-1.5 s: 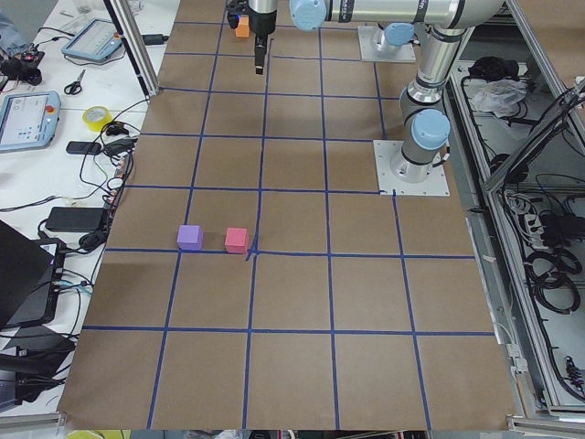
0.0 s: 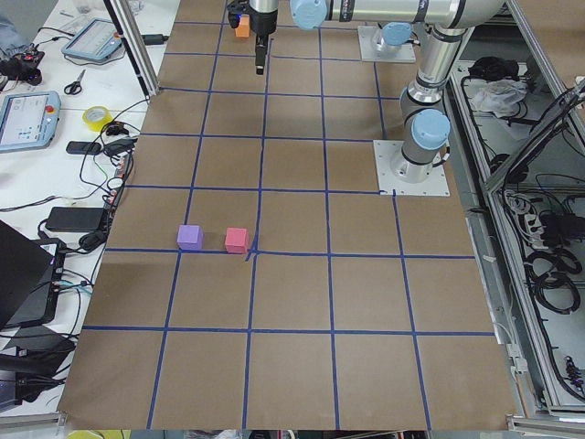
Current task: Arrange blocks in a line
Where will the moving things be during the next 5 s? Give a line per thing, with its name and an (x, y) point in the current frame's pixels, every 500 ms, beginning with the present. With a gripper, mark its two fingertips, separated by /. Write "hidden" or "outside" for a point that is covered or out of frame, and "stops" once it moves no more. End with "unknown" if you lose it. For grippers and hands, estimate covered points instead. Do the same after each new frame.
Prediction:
orange block: (242, 27) (242, 27) (242, 27) (242, 27) (242, 27) (242, 27) (241, 24) (240, 34) (238, 59) (237, 82) (237, 91)
robot's right gripper: outside outside outside (245, 5)/outside (240, 20)/(240, 8) (239, 31)/(240, 20) (239, 33)/(240, 24) (230, 31)/(232, 24) (230, 63)/(231, 55) (234, 91)/(234, 83) (237, 101)/(237, 92)

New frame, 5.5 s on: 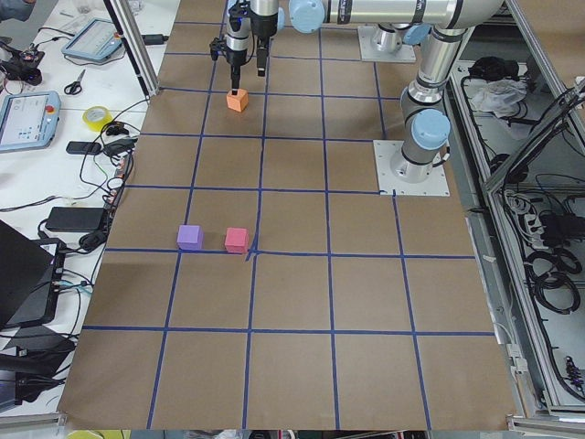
orange block: (238, 100) (238, 100) (238, 100) (238, 100) (238, 100) (238, 100) (238, 100) (233, 108) (221, 127) (209, 146) (208, 179)
robot's left gripper: (262, 77)/(263, 60) (260, 75)/(261, 58) (250, 84)/(253, 67) (237, 96)/(242, 80) (238, 95)/(245, 80) (235, 99)/(245, 85) (233, 105)/(243, 92) (235, 108)/(241, 100) (223, 113)/(228, 105) (209, 157)/(210, 146) (215, 204)/(213, 191)
robot's right gripper: (235, 95)/(235, 83) (247, 70)/(247, 56) (260, 45)/(260, 31) (266, 37)/(266, 23) (269, 8)/outside outside outside outside outside stops

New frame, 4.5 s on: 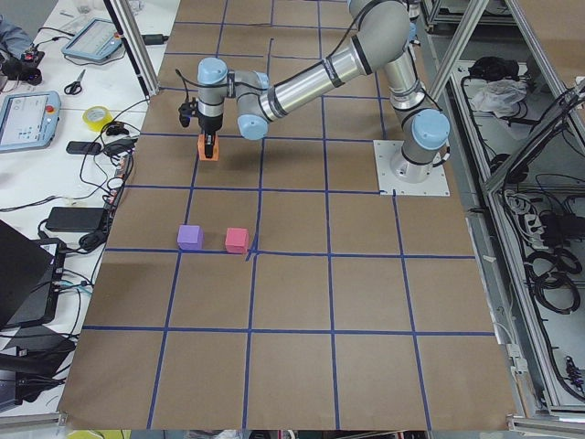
orange block: (208, 147) (208, 181) (208, 215) (207, 226) (208, 230) (210, 232) (212, 234) (214, 237) stops
robot's left gripper: (209, 160)/(210, 149) (215, 206)/(214, 193) (210, 228)/(210, 213) (208, 236)/(208, 221) (210, 238)/(210, 224) (213, 241)/(212, 226) (215, 244)/(215, 229) (216, 245)/(217, 230) (213, 246)/(215, 231) (214, 251)/(216, 237) (216, 251)/(218, 236)

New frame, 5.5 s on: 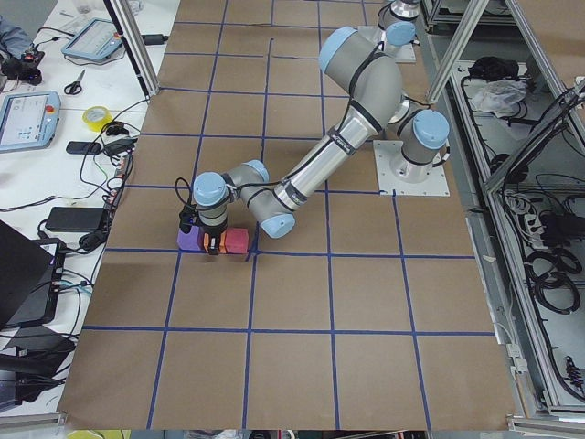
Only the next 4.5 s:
robot's left gripper: (217, 250)/(219, 236) (216, 252)/(218, 235) (212, 249)/(215, 226) (213, 228)/(216, 203) (246, 186)/(248, 160) (279, 159)/(277, 135) (272, 118)/(264, 96) (268, 78)/(260, 58) (270, 67)/(265, 48) (268, 62)/(269, 43)

